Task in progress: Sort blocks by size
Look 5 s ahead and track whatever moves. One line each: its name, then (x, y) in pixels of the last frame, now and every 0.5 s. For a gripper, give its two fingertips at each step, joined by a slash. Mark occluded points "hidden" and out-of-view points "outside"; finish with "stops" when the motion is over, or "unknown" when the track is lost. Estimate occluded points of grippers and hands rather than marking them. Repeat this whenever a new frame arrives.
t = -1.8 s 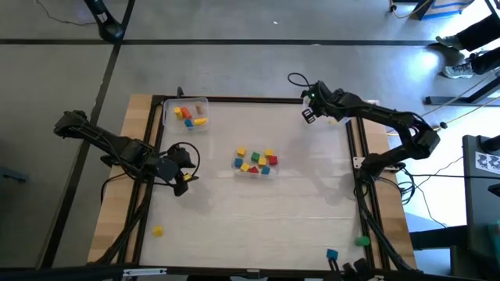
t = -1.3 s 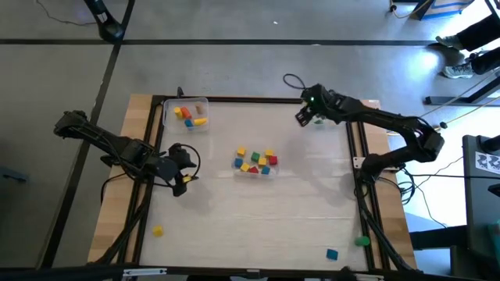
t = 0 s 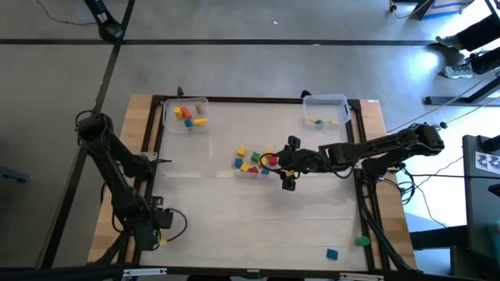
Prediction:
yellow cube: hidden hidden hidden hidden hidden hidden hidden hidden (211, 199) (223, 192) (230, 188)
robot's left gripper: (160, 223)/(158, 234) (164, 225)/(156, 234) (165, 223)/(157, 231) (185, 207)/(182, 218) (176, 217)/(169, 227) (176, 214)/(169, 223) (176, 218)/(172, 223) (197, 208)/(195, 214) (214, 195)/(213, 202) (228, 186)/(228, 192) (231, 185)/(231, 191)
robot's right gripper: (271, 170)/(273, 157) (271, 169)/(273, 156) (271, 168)/(273, 155) (270, 169)/(272, 156) (270, 170)/(272, 156) (270, 170)/(272, 156) (270, 170)/(272, 156) (258, 180)/(258, 166) (247, 196)/(245, 182) (231, 193)/(228, 183) (225, 192)/(221, 183)

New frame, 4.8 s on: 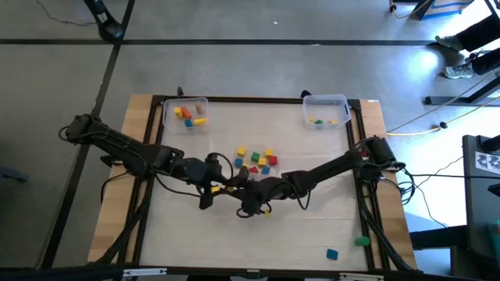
yellow cube: (230, 188) (230, 189) (230, 189) (231, 187) hidden hidden hidden hidden hidden (328, 121) (328, 121)
robot's left gripper: (230, 185)/(230, 191) (232, 186)/(231, 192) (232, 186)/(231, 192) (230, 185)/(228, 196) (210, 163)/(210, 175) (214, 168)/(215, 178) stops
robot's right gripper: (226, 192)/(223, 182) (224, 192)/(221, 183) (223, 190)/(222, 186) (224, 190)/(222, 187) (238, 166)/(238, 162) (302, 109)/(305, 106) (323, 107)/(327, 106) (320, 111)/(329, 107) (298, 145)/(304, 139) (290, 193)/(293, 183) (299, 230)/(301, 219)

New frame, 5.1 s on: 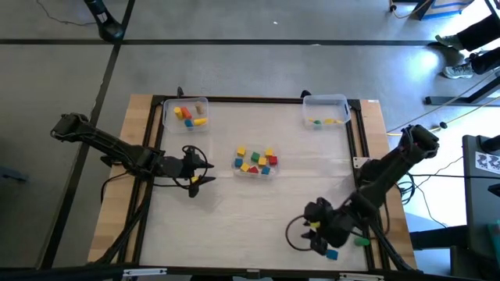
blue cube: (332, 254) hidden (332, 254) (326, 251) (319, 246) hidden hidden hidden hidden hidden hidden
robot's right gripper: (301, 236)/(303, 225) (319, 244)/(323, 234) (332, 259)/(336, 250) (333, 258)/(337, 248) (328, 254)/(331, 243) (319, 254)/(325, 245) (308, 245)/(316, 240) (308, 244)/(316, 238) (313, 244)/(317, 239) (313, 242)/(317, 236) (312, 203)/(316, 197)

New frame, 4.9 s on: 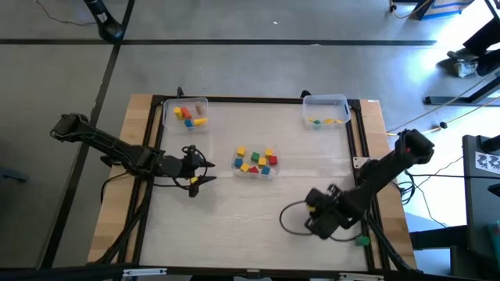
robot's right gripper: (311, 213)/(315, 208) (318, 157)/(324, 153) (325, 121)/(332, 118) (323, 104)/(330, 102) (321, 112)/(334, 106) (322, 165)/(333, 156) (336, 207)/(345, 196) (355, 238)/(364, 226) (355, 245)/(360, 231) (359, 248)/(361, 232) (363, 247)/(364, 233)

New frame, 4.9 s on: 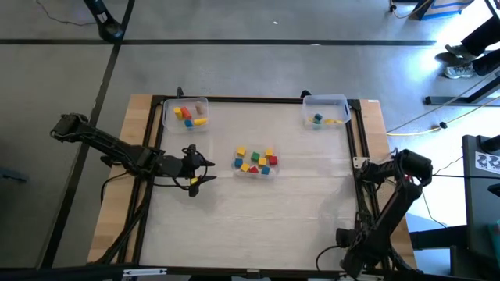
green cylinder: hidden hidden hidden (255, 191) (238, 191) (236, 190) (230, 179) (210, 138) (196, 113) hidden hidden
robot's left gripper: (215, 166)/(216, 176) (215, 166)/(216, 176) (215, 166)/(216, 176) (223, 178)/(221, 190) (231, 183)/(229, 196) (233, 185)/(231, 195) (232, 186)/(231, 193) (201, 126)/(205, 130) (190, 108)/(195, 111) (194, 113)/(199, 115) (194, 113)/(199, 116)
robot's right gripper: (363, 248)/(364, 233) (360, 244)/(361, 237) (303, 217)/(306, 210) (254, 194)/(256, 187) (240, 196)/(240, 188) (236, 196)/(237, 188) (233, 200)/(235, 184) (244, 201)/(247, 183) (243, 193)/(248, 176) stops

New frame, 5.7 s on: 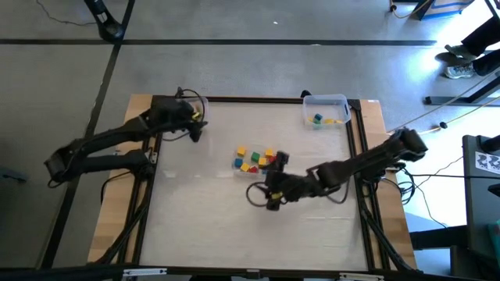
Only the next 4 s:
robot's left gripper: (201, 116)/(206, 122) (209, 142)/(209, 144) (203, 143)/(203, 144) (204, 150)/(204, 150) (201, 150)/(201, 151) (197, 145)/(197, 146) (197, 140)/(197, 140) stops
robot's right gripper: (252, 185)/(256, 169) (268, 152)/(269, 148) (292, 140)/(292, 140) (308, 145)/(308, 145) (315, 147)/(315, 146) (315, 143)/(315, 142) (314, 149)/(314, 148) stops

